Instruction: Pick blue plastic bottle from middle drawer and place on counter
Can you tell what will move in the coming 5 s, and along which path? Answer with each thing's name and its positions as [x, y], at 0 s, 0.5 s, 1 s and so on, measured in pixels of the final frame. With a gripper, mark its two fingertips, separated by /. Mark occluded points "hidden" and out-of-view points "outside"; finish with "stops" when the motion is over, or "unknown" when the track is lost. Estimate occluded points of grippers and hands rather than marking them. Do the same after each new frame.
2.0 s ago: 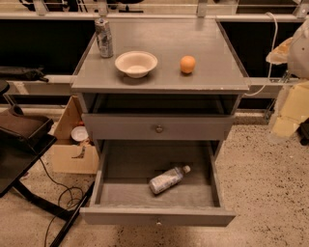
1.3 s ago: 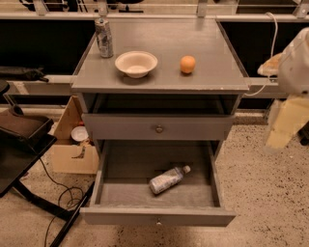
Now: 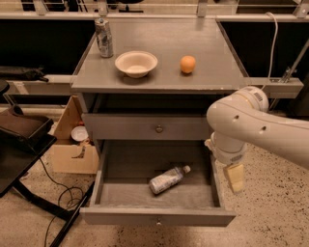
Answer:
blue plastic bottle: [169, 179] [169, 179] [169, 179] [169, 179] [169, 179] [169, 179] [169, 179] [171, 183] [171, 185] [172, 185] [179, 183]
robot gripper: [206, 143]/[237, 192] [206, 145]/[238, 194] [191, 150]/[222, 193] [177, 153]/[205, 192] [171, 155]/[196, 191] [165, 156]/[188, 190] [164, 167]/[178, 194] [166, 174]/[176, 193] [166, 176]/[175, 193] [167, 174]/[177, 193] [174, 170]/[186, 191]

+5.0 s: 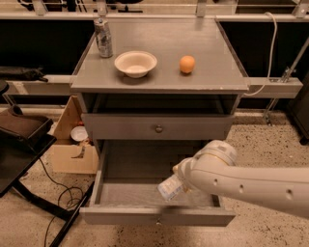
blue plastic bottle: [179, 183] [196, 160] [209, 146] [205, 140] [198, 118] [195, 83] [193, 52] [190, 48] [186, 45] [180, 26] [173, 8]
robot gripper: [174, 170]/[186, 191] [192, 146]/[203, 170] [204, 132]/[215, 158] [199, 126]/[211, 151] [189, 106]/[205, 128] [183, 75]/[204, 93] [179, 46]/[204, 62] [176, 42]/[200, 57] [172, 39]/[197, 52] [166, 23]/[188, 31] [160, 7]/[180, 11]

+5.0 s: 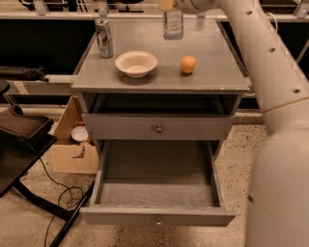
blue plastic bottle: [173, 8] [178, 1] [182, 0] [195, 1] [200, 5] [200, 13] [198, 18] [197, 21] [192, 24] [189, 25] [189, 25]
robot gripper: [160, 7]/[180, 11] outside outside outside [193, 1]/[208, 3] [191, 10]/[207, 12] [189, 16]/[205, 18] [188, 19]/[204, 21] [183, 23]/[200, 23] [180, 25]/[197, 24] [179, 25]/[198, 24]

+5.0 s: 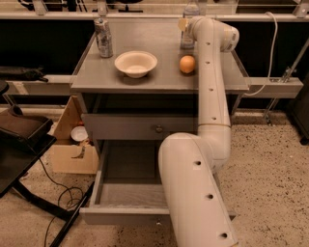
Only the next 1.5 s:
robot gripper: [179, 25]/[198, 24] [171, 21]/[203, 17] [171, 12]/[209, 6] outside

